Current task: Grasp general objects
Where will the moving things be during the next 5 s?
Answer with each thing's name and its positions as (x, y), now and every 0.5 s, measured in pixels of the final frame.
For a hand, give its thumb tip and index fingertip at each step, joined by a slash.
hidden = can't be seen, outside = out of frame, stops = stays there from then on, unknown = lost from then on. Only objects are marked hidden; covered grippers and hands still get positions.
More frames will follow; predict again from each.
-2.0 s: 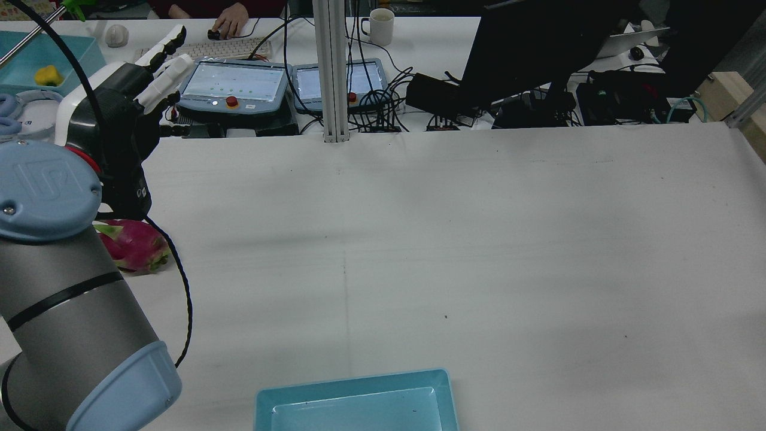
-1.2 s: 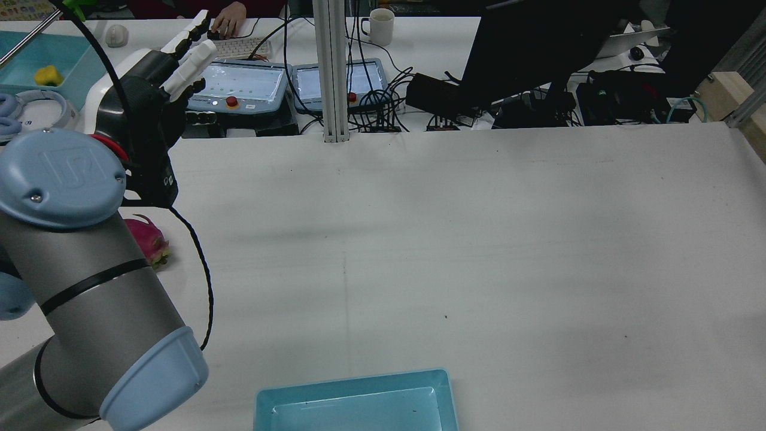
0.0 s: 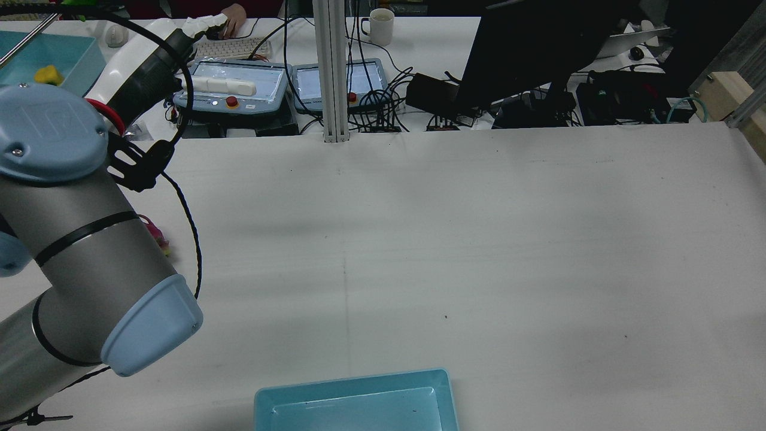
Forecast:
five-fingered robot hand: (253, 90)/(226, 23) (241, 118)/(213, 40) (230, 145)/(207, 52) (229, 174)/(203, 84) (192, 204)/(164, 118) (192, 239)/(156, 153) (191, 261)/(148, 174) (178, 267)/(133, 181) (176, 273)/(130, 189) (171, 277)/(127, 194) (165, 279)/(121, 196)

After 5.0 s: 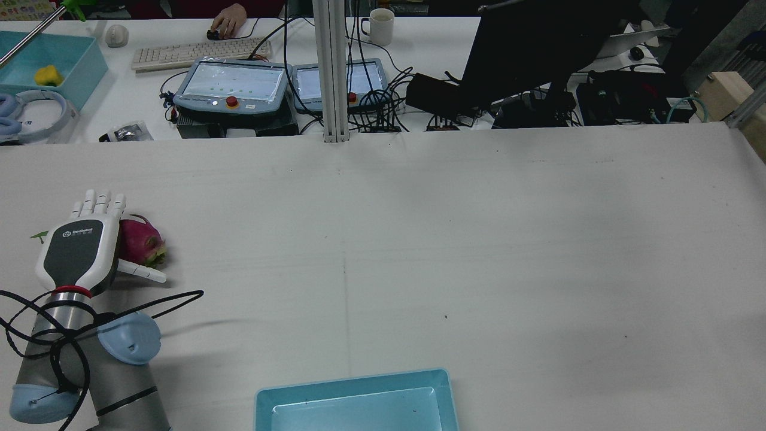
pink dragon fruit: (120, 245) (109, 241) (107, 244) (93, 225) (73, 156) (136, 144) (199, 133) (261, 138) (314, 212) (368, 287) (416, 358)
five-fingered robot hand: (165, 279)/(121, 196) (150, 260)/(115, 200) (153, 268)/(112, 220) (142, 253)/(97, 200) (118, 180)/(72, 125) (157, 162)/(136, 111) (196, 144)/(200, 97) (237, 145)/(263, 101) (287, 226)/(323, 172) (337, 307)/(383, 244) (382, 383)/(436, 314)

